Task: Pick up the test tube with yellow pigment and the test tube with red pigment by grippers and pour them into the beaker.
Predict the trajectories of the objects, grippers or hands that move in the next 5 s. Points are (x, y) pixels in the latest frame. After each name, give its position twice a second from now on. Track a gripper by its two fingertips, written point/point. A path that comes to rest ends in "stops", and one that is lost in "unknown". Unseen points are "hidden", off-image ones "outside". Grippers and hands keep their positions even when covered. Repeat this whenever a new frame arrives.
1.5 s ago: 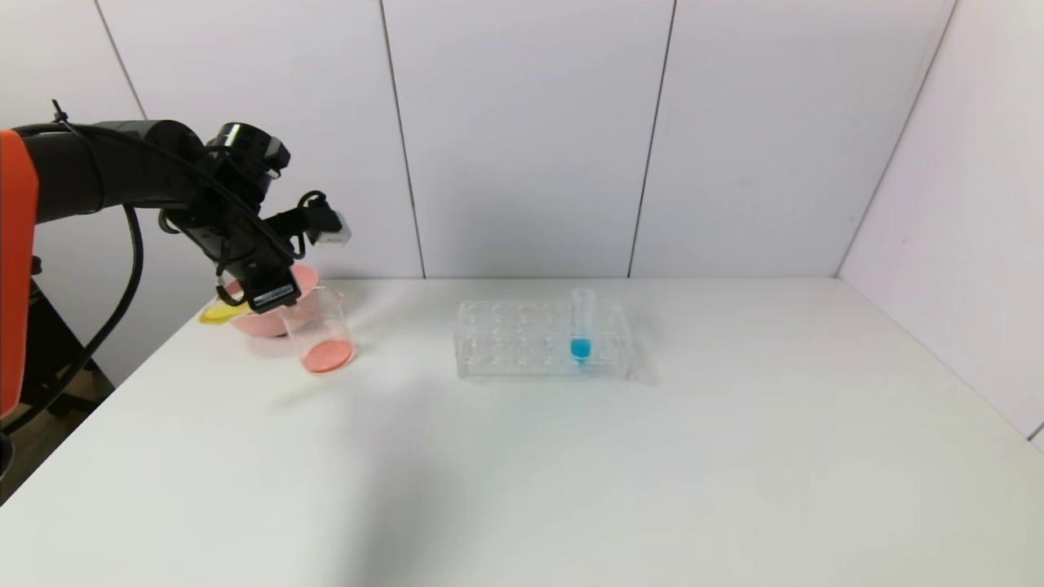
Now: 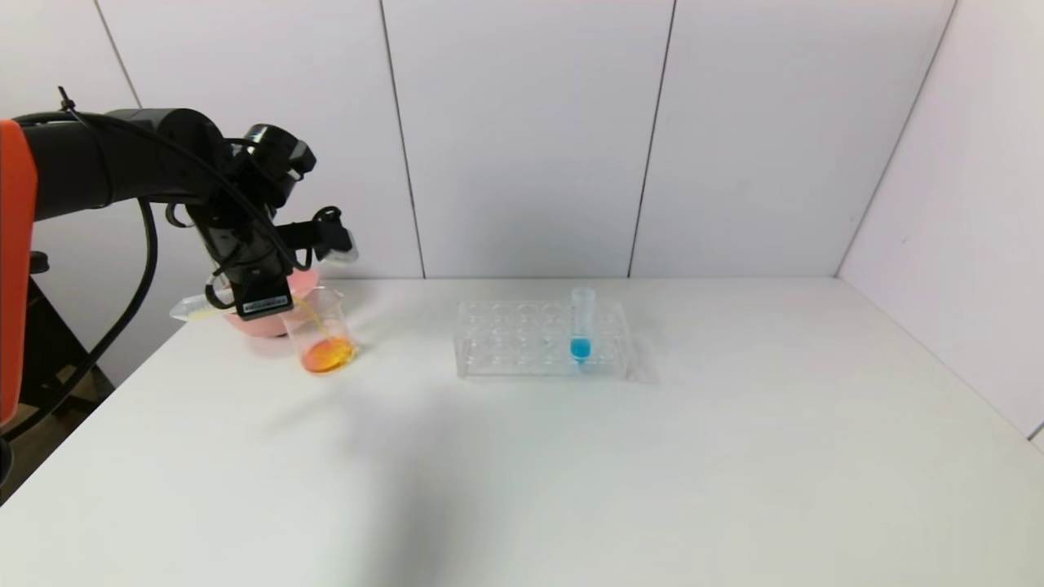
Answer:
clear test tube for yellow pigment: (237, 300) (237, 297) (237, 294) (236, 285) (234, 253) (233, 241) (233, 242) (234, 244) (237, 250) (244, 262) (265, 285)
robot's left gripper: (266, 288)/(270, 303) (262, 281)/(265, 297) (260, 278)/(263, 295) (264, 272)/(272, 287) (245, 227)/(262, 234) (234, 207)/(253, 208) (209, 201)/(229, 199) (217, 207)/(235, 205) (223, 221)/(240, 219) (223, 228)/(248, 225) (209, 222)/(273, 214)

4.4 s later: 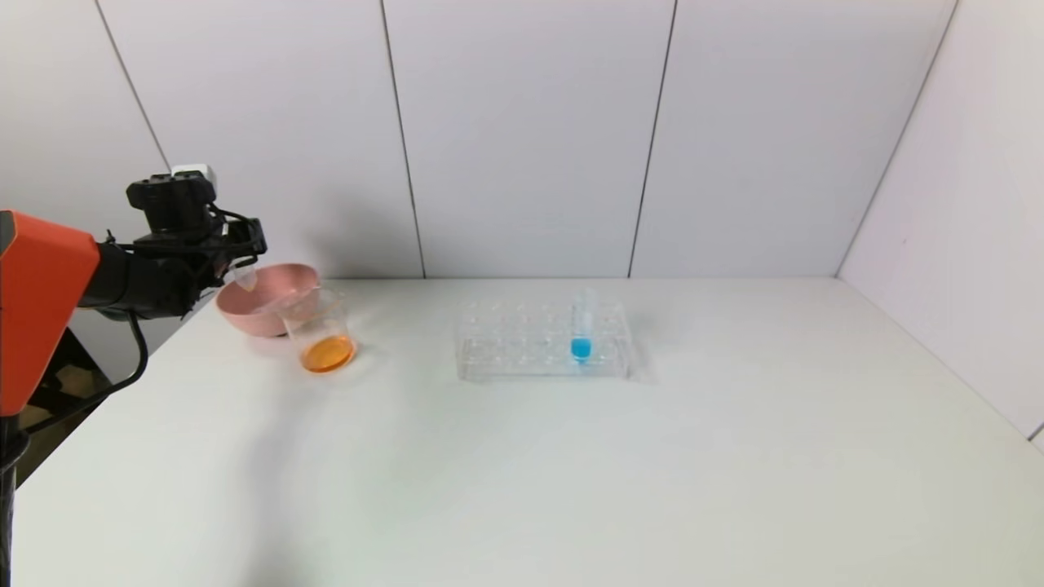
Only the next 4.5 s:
clear test tube for yellow pigment: (240, 258) (261, 280) (274, 293) stops
robot's left gripper: (223, 227)/(244, 225) (210, 226)/(269, 219) (224, 183)/(298, 178) (199, 132)/(295, 143) outside/(10, 30) outside outside outside outside outside

